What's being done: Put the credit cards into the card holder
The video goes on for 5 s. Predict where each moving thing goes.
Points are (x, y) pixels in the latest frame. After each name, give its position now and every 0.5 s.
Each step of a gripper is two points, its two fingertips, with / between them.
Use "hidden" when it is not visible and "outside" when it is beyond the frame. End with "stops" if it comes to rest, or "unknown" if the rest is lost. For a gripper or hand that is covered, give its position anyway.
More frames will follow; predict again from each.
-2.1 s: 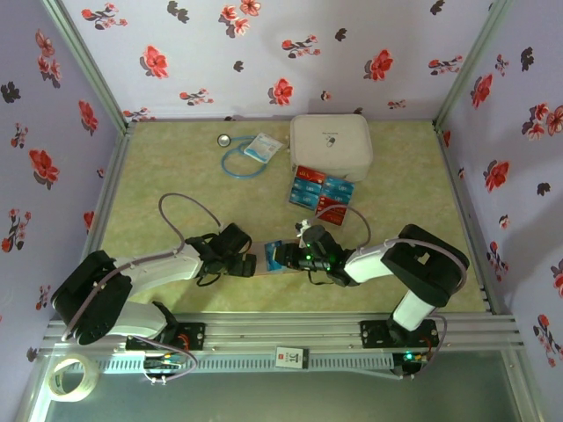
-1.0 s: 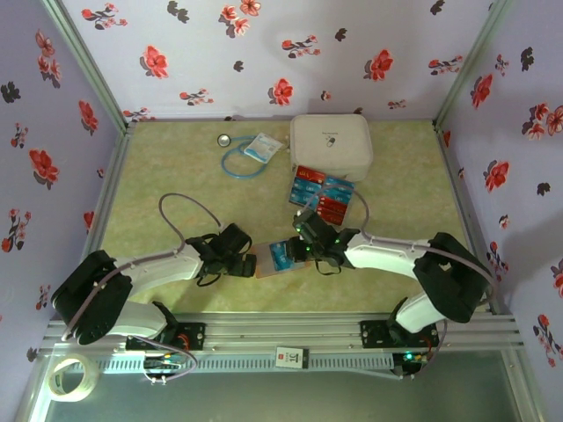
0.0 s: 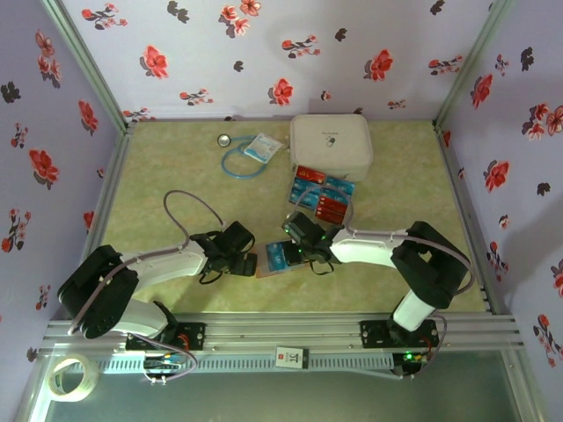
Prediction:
blue credit card: (276, 257) (270, 258) (271, 258) (271, 258) (270, 259) (268, 260) (264, 260) stops
robot's left gripper: (218, 259)/(248, 263) (218, 259)/(248, 263) (218, 258)/(248, 262) (218, 252)/(248, 256) (219, 253)/(249, 256) (219, 252)/(249, 256) (218, 251)/(248, 254) (215, 248)/(245, 249) (214, 257)/(244, 258) stops
robot's right gripper: (289, 254)/(292, 253) (282, 257)/(285, 256) (288, 255)/(291, 254) (284, 246)/(286, 246) (281, 250)/(282, 250) (276, 250)/(277, 250) (272, 252)/(273, 252) (271, 248)/(273, 248) (271, 256)/(273, 255) stops

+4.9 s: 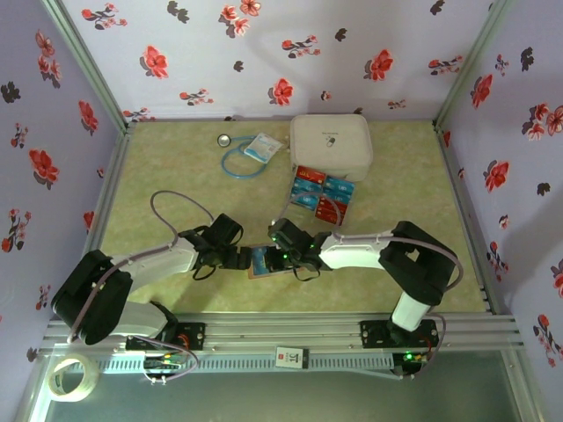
robot's left gripper: (214, 256)/(244, 258) (221, 250)/(251, 250) (238, 254)/(267, 254) (242, 254)/(272, 255) (247, 255)/(276, 257) (245, 255)/(274, 258) (244, 252)/(274, 255) (246, 256)/(275, 259) (249, 257)/(278, 262) stops
robot's right gripper: (268, 261)/(270, 261) (286, 236)/(290, 236) (286, 244)/(288, 244) (282, 247)/(283, 247) (282, 249)/(284, 249) (286, 255)/(287, 255) (282, 245)/(283, 245) (285, 251)/(286, 251) (283, 251)/(283, 251) (283, 251)/(284, 251) (285, 242)/(294, 242)

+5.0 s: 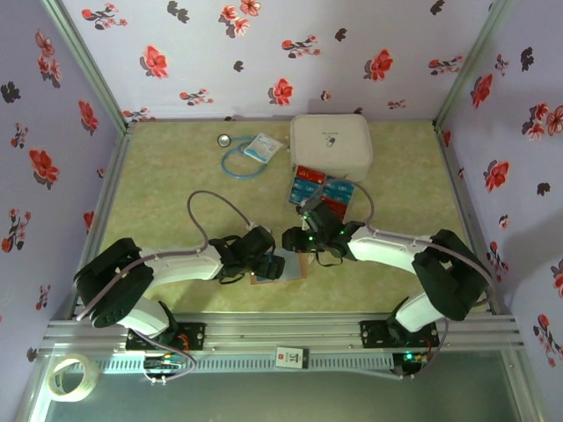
robot's right gripper: (285, 241)/(294, 242) (287, 250)/(295, 250) (286, 251)/(295, 252) (288, 250)/(296, 251) (293, 253)/(293, 253) (288, 254)/(288, 254) (288, 254)/(288, 254) (286, 250)/(292, 250) (288, 252)/(295, 252) (285, 252)/(292, 252) (283, 252)/(288, 252)

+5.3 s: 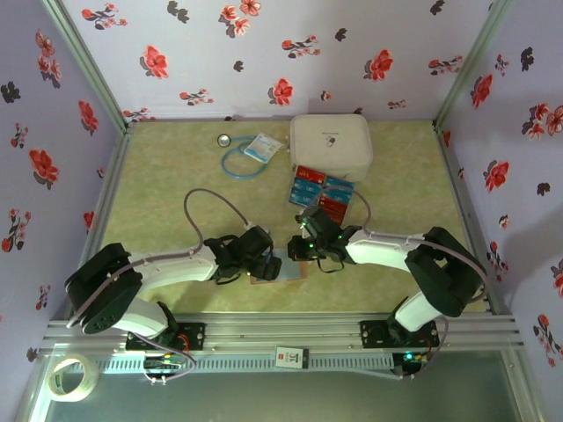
robot's left gripper: (245, 256)/(274, 265) (253, 253)/(282, 262) (254, 255)/(283, 264) (251, 257)/(280, 266) (248, 258)/(277, 267) (248, 258)/(277, 267) (248, 258)/(277, 267) (248, 258)/(277, 267) (244, 256)/(273, 265) (232, 248)/(262, 253) (214, 242)/(245, 242)
robot's right gripper: (290, 251)/(292, 251) (295, 253)/(295, 253) (293, 254)/(293, 254) (292, 254)/(292, 254) (289, 251)/(295, 251) (287, 250)/(293, 250) (283, 251)/(290, 251) (278, 248)/(282, 248) (280, 252)/(284, 252) (272, 249)/(281, 250) (256, 261)/(266, 261)

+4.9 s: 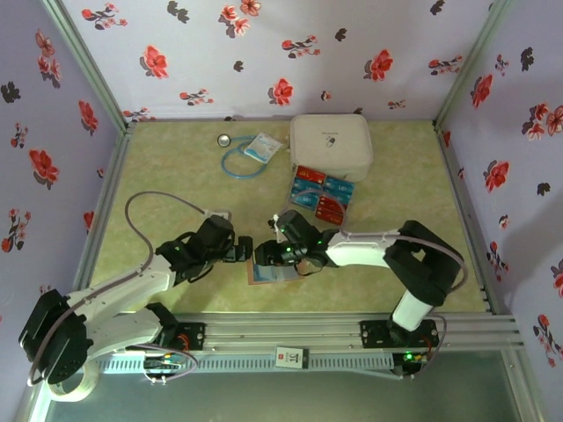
blue credit card: (262, 267) (259, 265) (259, 265) (259, 265) (273, 262) (279, 258) stops
tan card holder with clear sleeves: (275, 266) (273, 264) (273, 264) (273, 264) (287, 260) (292, 258) stops
robot's left gripper: (215, 241)/(246, 242) (215, 244)/(245, 244) (218, 248)/(248, 249) (222, 246)/(252, 248) (226, 244)/(256, 245) stops
robot's right gripper: (257, 258)/(267, 258) (257, 253)/(268, 253) (306, 242)/(321, 243) (308, 251)/(313, 251) (322, 242)/(322, 242) (327, 243)/(339, 246) (322, 210)/(337, 207) (325, 208)/(334, 205) (328, 210)/(338, 205) (326, 216)/(334, 212) (327, 219)/(333, 215)

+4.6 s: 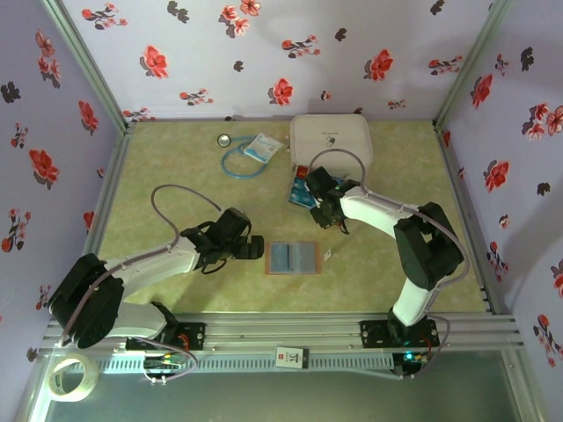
red credit card: (329, 216) (329, 216) (329, 217) (326, 219) hidden hidden (306, 244) (300, 245) (299, 246) stops
robot's left gripper: (227, 244)/(258, 245) (228, 244)/(258, 245) (229, 245)/(259, 245) (230, 245)/(260, 245) (230, 245)/(260, 245) (234, 244)/(264, 246) (238, 252)/(268, 257) stops
robot's right gripper: (326, 218)/(332, 215) (328, 218)/(334, 215) (329, 219)/(335, 215) (330, 219)/(332, 218) (326, 210)/(326, 210) (319, 214)/(319, 214) (310, 246)/(310, 246) (306, 248)/(306, 248) stops

